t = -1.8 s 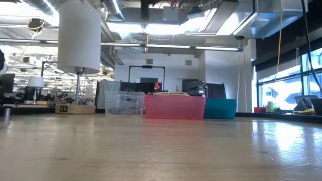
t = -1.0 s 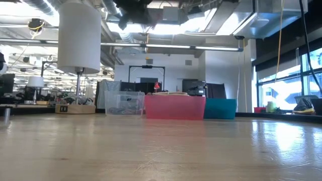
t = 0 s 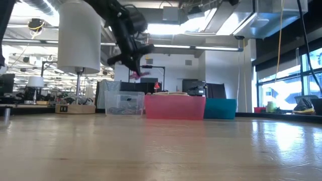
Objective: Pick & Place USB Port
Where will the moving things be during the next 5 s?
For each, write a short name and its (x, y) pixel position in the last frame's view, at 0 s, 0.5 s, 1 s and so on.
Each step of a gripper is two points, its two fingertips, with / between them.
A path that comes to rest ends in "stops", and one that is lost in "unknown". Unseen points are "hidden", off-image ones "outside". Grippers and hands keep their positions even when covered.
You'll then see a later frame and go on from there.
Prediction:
red cable: (138, 75) (136, 86) (134, 96) (132, 106) stops
robot's left gripper: (138, 75)/(138, 75) (136, 88)/(136, 88) (132, 98)/(132, 98) (133, 109)/(133, 109) (133, 107)/(140, 106) (137, 80)/(145, 77) (97, 53)/(108, 45) outside outside outside outside
robot's right gripper: outside outside outside outside outside outside/(215, 3) outside/(220, 2) stops

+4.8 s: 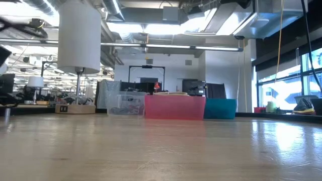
coiled beige cable: (8, 26) (50, 42) (112, 52) (149, 58) (167, 76) (170, 91) (171, 97) (171, 102) (172, 103) stops
robot's left gripper: outside outside (102, 66)/(103, 66) (145, 59)/(145, 59) (158, 82)/(158, 82) (162, 98)/(163, 98) (162, 98)/(164, 99) (163, 82)/(167, 83) (147, 58)/(152, 56) (46, 58)/(59, 59) outside
robot's right gripper: outside/(221, 3) outside/(221, 3) outside/(223, 4) outside/(232, 2) outside/(234, 5) outside/(234, 6) outside/(234, 6) outside/(235, 7) outside/(239, 8) stops

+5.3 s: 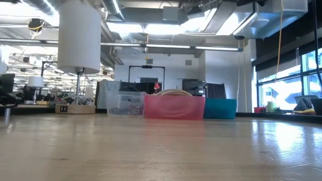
robot's left gripper: outside outside outside outside (138, 0)/outside outside outside outside outside outside outside
robot's right gripper: outside/(237, 6) outside/(234, 3) outside/(234, 3) outside/(234, 3) outside outside outside outside outside outside outside

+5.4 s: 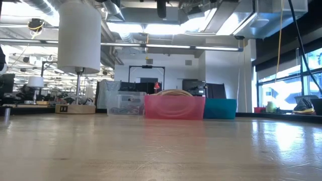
black cable: hidden hidden hidden (214, 23) (213, 49) (212, 81) hidden hidden hidden hidden hidden
robot's left gripper: outside outside (187, 11)/outside (185, 19)/(190, 6) (186, 18)/(191, 4) (186, 18)/(191, 4) (186, 18)/(191, 4) (186, 16)/(192, 2) (187, 14)/outside (187, 11)/outside outside
robot's right gripper: outside outside outside (219, 13)/(219, 13) (208, 57)/(208, 57) (208, 75)/(208, 75) (209, 97)/(209, 97) (210, 108)/(210, 108) (202, 100)/(208, 103) (198, 70)/(204, 75) outside/(224, 8)

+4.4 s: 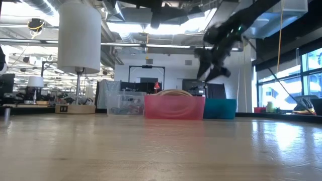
robot's left gripper: (187, 13)/outside outside outside outside (94, 23)/(95, 21) (90, 41)/(90, 41) (95, 48)/(95, 48) (89, 53)/(89, 53) (79, 58)/(79, 57) stops
robot's right gripper: (197, 80)/(204, 85) (215, 14)/(218, 21) outside outside outside (259, 3)/(258, 4) (279, 2)/(277, 4) (277, 10)/(275, 11) (267, 21)/(266, 23) (266, 25)/(264, 26) (266, 25)/(264, 26)

